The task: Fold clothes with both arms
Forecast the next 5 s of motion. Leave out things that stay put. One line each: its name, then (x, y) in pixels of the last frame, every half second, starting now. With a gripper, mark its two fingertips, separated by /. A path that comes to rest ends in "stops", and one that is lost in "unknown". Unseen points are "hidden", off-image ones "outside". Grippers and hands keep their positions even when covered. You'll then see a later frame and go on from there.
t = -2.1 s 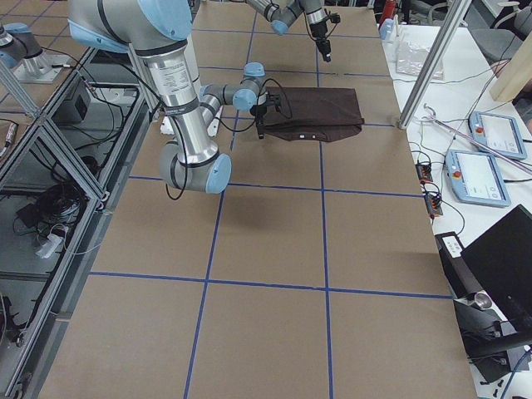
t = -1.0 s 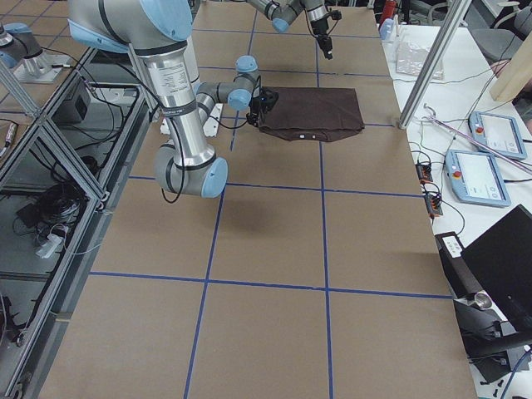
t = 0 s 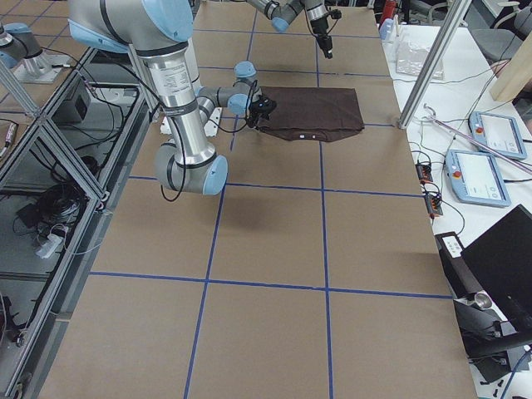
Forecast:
dark brown shirt: (311, 112) (311, 112) (311, 112) (311, 112) (309, 114) (299, 117) (291, 120) stops
robot's left gripper: (327, 58)/(330, 59) (327, 58)/(330, 59) (327, 58)/(330, 59) (327, 58)/(330, 59) (326, 58)/(329, 58) (304, 67)/(308, 66) (267, 79)/(272, 80) (244, 89)/(248, 92) (235, 92)/(239, 95) stops
robot's right gripper: (268, 121)/(258, 130) (270, 122)/(260, 130) (268, 125)/(263, 129) (265, 126)/(265, 126) (264, 125)/(264, 125) (251, 123)/(251, 124) (240, 124)/(240, 125) stops

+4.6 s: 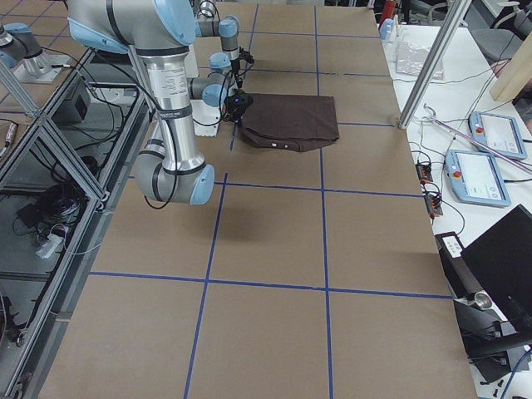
dark brown shirt: (288, 121) (288, 121) (288, 121) (288, 121) (288, 121) (288, 121) (289, 121) (291, 123) (292, 125) (297, 125) (302, 125)
robot's left gripper: (234, 93)/(237, 96) (235, 93)/(238, 95) (238, 92)/(242, 95) (240, 92)/(244, 94) (235, 93)/(239, 96) (233, 96)/(236, 97) (238, 93)/(238, 93) (237, 87)/(237, 87) (244, 78)/(244, 78) (285, 78)/(285, 78) (312, 84)/(312, 84)
robot's right gripper: (240, 124)/(239, 124) (240, 122)/(239, 123) (240, 122)/(239, 123) (240, 122)/(239, 122) (240, 122)/(239, 122) (240, 121)/(240, 121) (240, 121)/(240, 121) (238, 118)/(237, 118) (249, 109)/(249, 110) (285, 111)/(284, 112) (313, 121)/(313, 121)

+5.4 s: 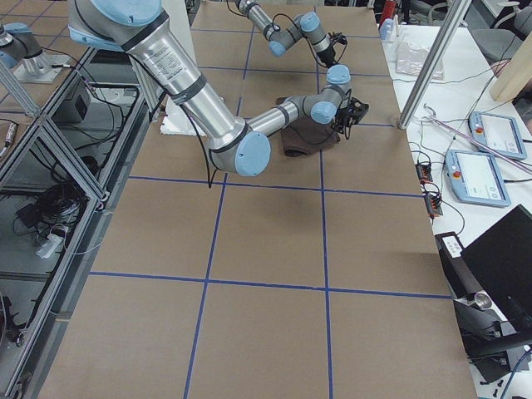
robot's left gripper: (337, 79)/(340, 82) (332, 55)/(336, 61) (334, 14)/(331, 23) outside outside outside outside outside outside outside outside
robot's right gripper: (344, 128)/(340, 133) (359, 140)/(350, 157) (362, 195)/(360, 217) (353, 242)/(355, 270) (330, 243)/(332, 272) (322, 239)/(324, 267) (320, 236)/(323, 264) (318, 235)/(320, 263) (317, 237)/(318, 265) stops

